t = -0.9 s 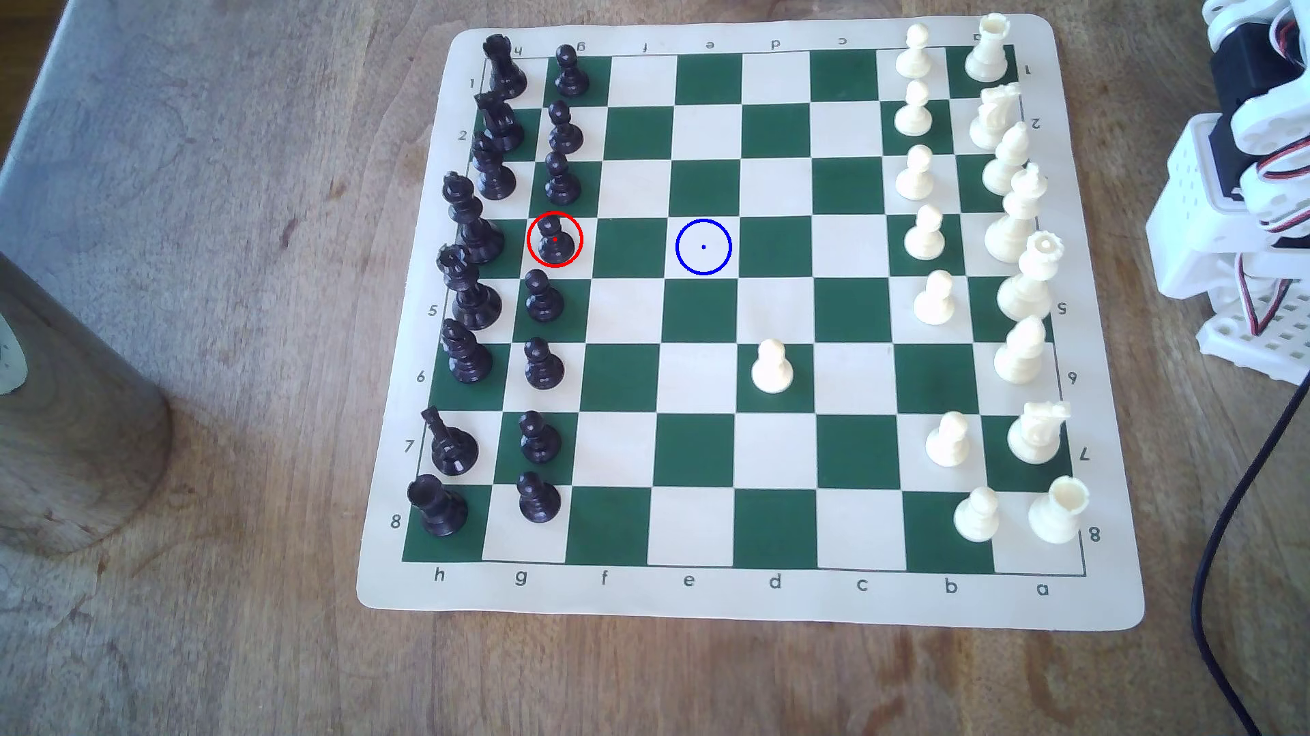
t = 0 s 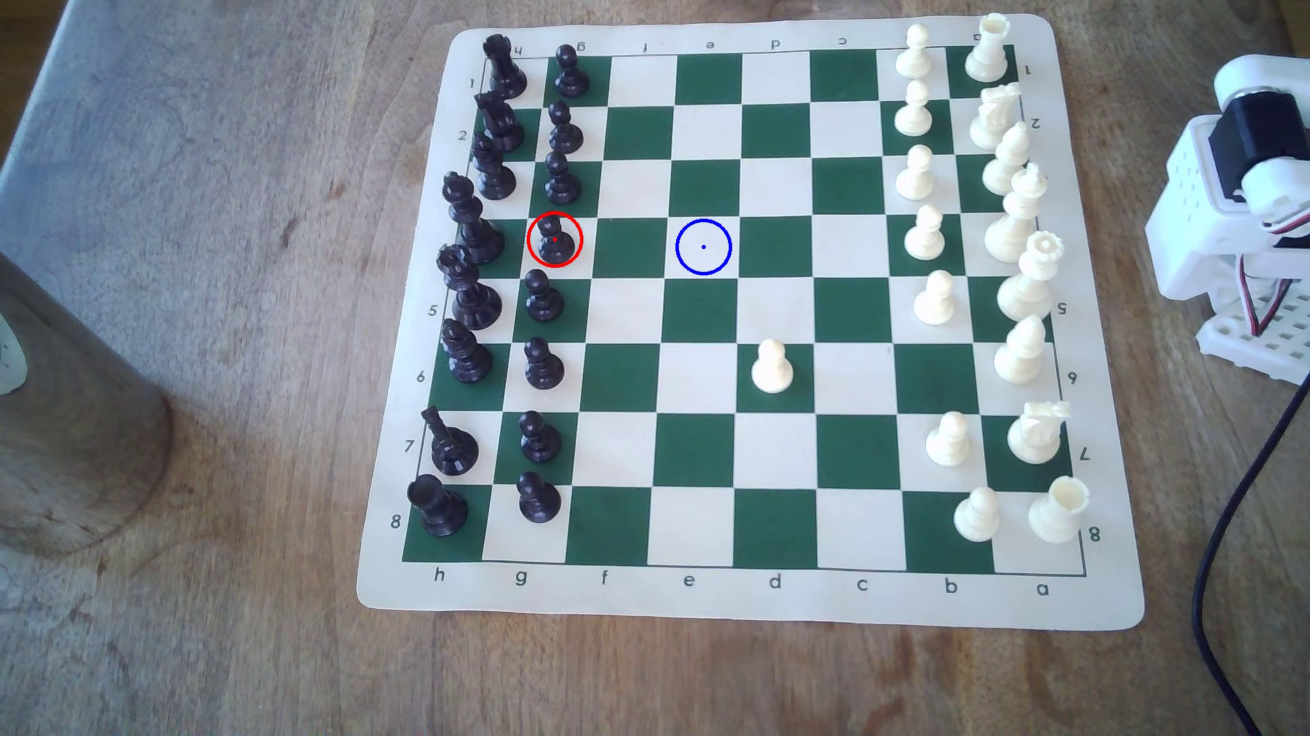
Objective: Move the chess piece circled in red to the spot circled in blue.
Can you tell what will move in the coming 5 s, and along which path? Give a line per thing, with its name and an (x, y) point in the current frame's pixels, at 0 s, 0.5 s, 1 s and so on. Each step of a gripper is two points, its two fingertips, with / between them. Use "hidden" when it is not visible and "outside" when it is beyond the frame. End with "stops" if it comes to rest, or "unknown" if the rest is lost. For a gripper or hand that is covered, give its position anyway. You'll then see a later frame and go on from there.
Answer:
black pawn: (555, 241) (555, 241) (555, 241) (555, 241) hidden hidden hidden (554, 240) (554, 235) (553, 231) (551, 204)
gripper: outside (795, 129)/(795, 129) (652, 227)/(652, 226) (572, 261)/(582, 236) (533, 270)/(543, 247) (530, 245)/(541, 220) (545, 235)/(557, 211) (541, 245)/(553, 221) (538, 246)/(542, 237) (527, 242)/(530, 236) (504, 202)/(507, 197)

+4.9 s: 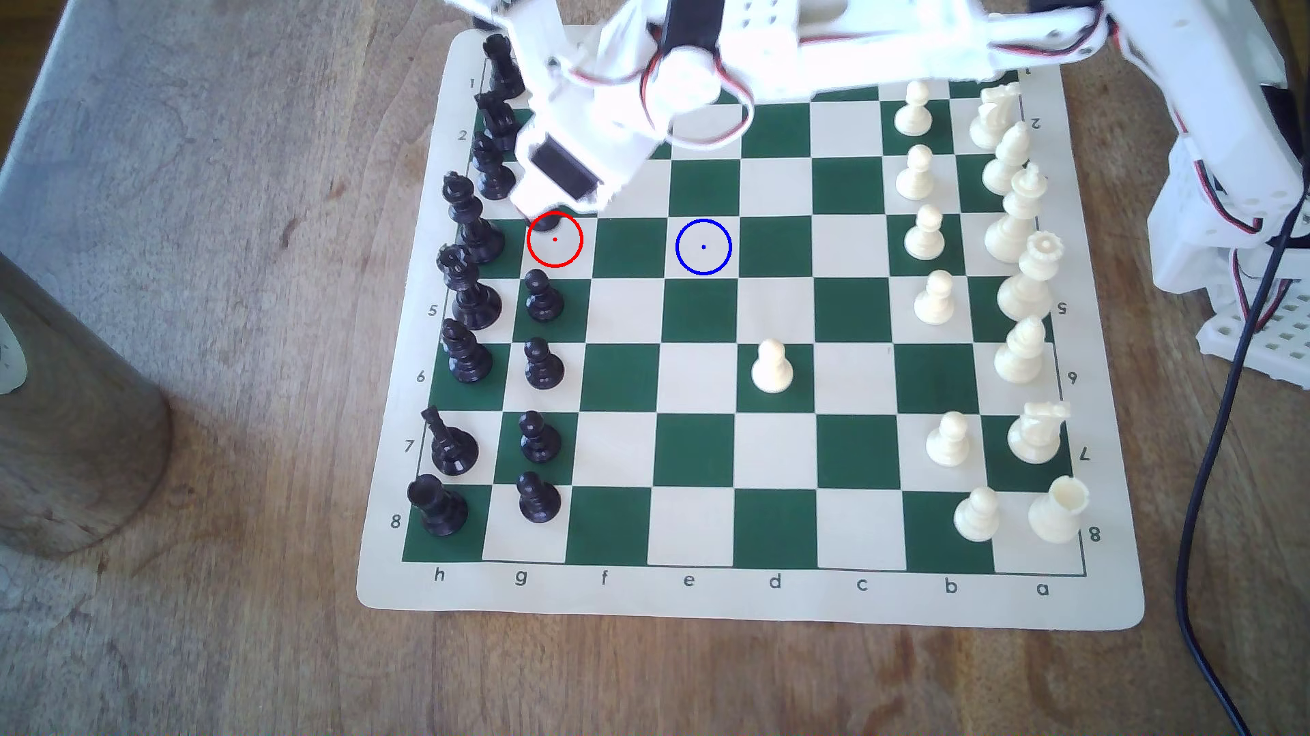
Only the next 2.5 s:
black pawn: (540, 209) (594, 188) (698, 202) (702, 215) (705, 227) (708, 237)
gripper: (510, 220)/(514, 214) (570, 200)/(573, 194) (666, 216)/(669, 210) (667, 236)/(670, 230) (677, 261)/(680, 255) (677, 253)/(679, 247)

